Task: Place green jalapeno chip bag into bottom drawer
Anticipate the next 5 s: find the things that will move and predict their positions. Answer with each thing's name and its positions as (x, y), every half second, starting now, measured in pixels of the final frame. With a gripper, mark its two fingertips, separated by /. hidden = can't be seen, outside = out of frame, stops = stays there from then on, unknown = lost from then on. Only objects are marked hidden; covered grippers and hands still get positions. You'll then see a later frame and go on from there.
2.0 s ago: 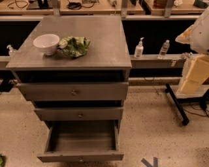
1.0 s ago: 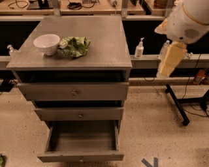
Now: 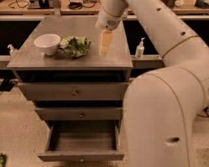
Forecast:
green jalapeno chip bag: (74, 47) (74, 47) (74, 47) (74, 47) (72, 48) (77, 45) (88, 43) (98, 47) (101, 49) (95, 61) (90, 76)
robot gripper: (103, 55)/(96, 26) (88, 45)/(84, 15) (81, 45)/(79, 17) (77, 50)/(76, 27) (74, 56)/(74, 44) (80, 50)/(79, 43) (90, 47)/(89, 42) (98, 52)/(97, 47) (101, 53)/(100, 48) (93, 66)/(93, 61) (88, 80)/(88, 76)

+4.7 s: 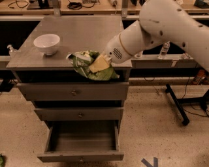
green jalapeno chip bag: (93, 66) (89, 82) (85, 98) (89, 106) (90, 108) (89, 107) (87, 111) (86, 115) (88, 120) (89, 127) (89, 130)
robot gripper: (91, 70)/(90, 65) (87, 86)/(87, 81) (83, 101)/(83, 97) (88, 108)/(88, 105) (89, 111)/(89, 107) (88, 110)/(88, 106) (87, 114)/(87, 110) (86, 118)/(87, 115) (88, 123)/(89, 119) (90, 130)/(90, 126) (90, 133)/(90, 129)

